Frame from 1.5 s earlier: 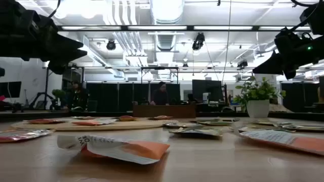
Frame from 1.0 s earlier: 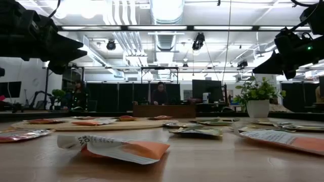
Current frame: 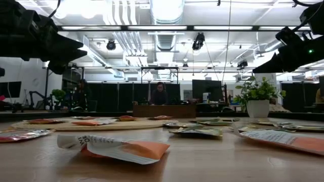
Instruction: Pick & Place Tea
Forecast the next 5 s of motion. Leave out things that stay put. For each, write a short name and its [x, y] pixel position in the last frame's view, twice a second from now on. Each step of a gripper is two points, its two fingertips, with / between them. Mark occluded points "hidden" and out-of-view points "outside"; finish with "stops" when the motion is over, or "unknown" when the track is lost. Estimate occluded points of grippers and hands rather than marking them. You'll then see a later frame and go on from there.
robot's right gripper: [253, 72]/[253, 72] [250, 64]/[250, 64] [252, 45]/[252, 45] [268, 13]/[268, 13] outside outside outside outside outside outside outside

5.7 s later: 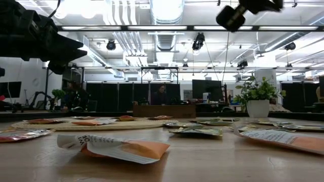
robot's right gripper: [281, 10]/[281, 10] [316, 57]/[316, 57] outside outside outside outside outside outside outside outside outside

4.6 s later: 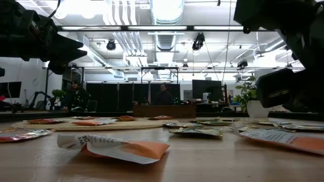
white and orange tea packet: hidden hidden hidden hidden [311, 102] [250, 83] [201, 68] [199, 72] [189, 79] [180, 85] [182, 91]
robot's right gripper: outside outside outside outside [294, 84]/[294, 84] [221, 59]/[221, 59] [200, 55]/[200, 55] [195, 62]/[195, 62] [188, 71]/[188, 71] [177, 76]/[177, 76] [180, 83]/[180, 83]

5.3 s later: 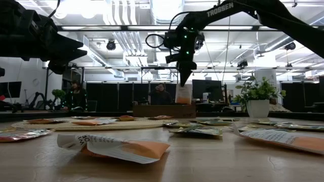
white and orange tea packet: [184, 95] [183, 99] [185, 100] [183, 103] stops
robot's right gripper: [182, 86]/[182, 86] [182, 92]/[182, 92] [184, 91]/[184, 91] [181, 97]/[181, 97] [180, 99]/[180, 99] [178, 98]/[178, 98] [180, 99]/[179, 97] [178, 94]/[177, 91] [174, 79]/[174, 77] [169, 64]/[170, 65] [157, 55]/[160, 58]

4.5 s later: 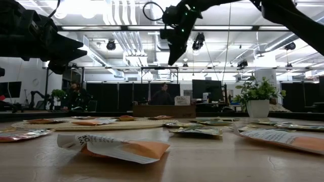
robot's right gripper: [169, 64]/[170, 65] [157, 55]/[160, 58] [158, 50]/[161, 54] [169, 43]/[169, 49] [177, 32]/[173, 40] [198, 7]/[183, 22] [232, 30]/[207, 45] [253, 49]/[220, 67] [254, 66]/[216, 85] [258, 70]/[218, 91] [242, 81]/[207, 96]

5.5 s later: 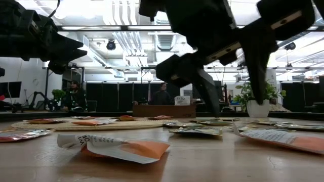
white and orange tea packet: [286, 139] [286, 139] [293, 138] [289, 130] [245, 94] [222, 76] [200, 70] [197, 71] [190, 74] [183, 81] [183, 89]
robot's right gripper: [258, 102]/[219, 113] [272, 125]/[234, 134] [254, 129]/[249, 131] [266, 112]/[266, 112] [238, 66]/[238, 66] [221, 62]/[221, 62] [200, 57]/[200, 57] [199, 61]/[199, 61] [191, 64]/[191, 64] [182, 72]/[182, 72] [182, 80]/[182, 80]

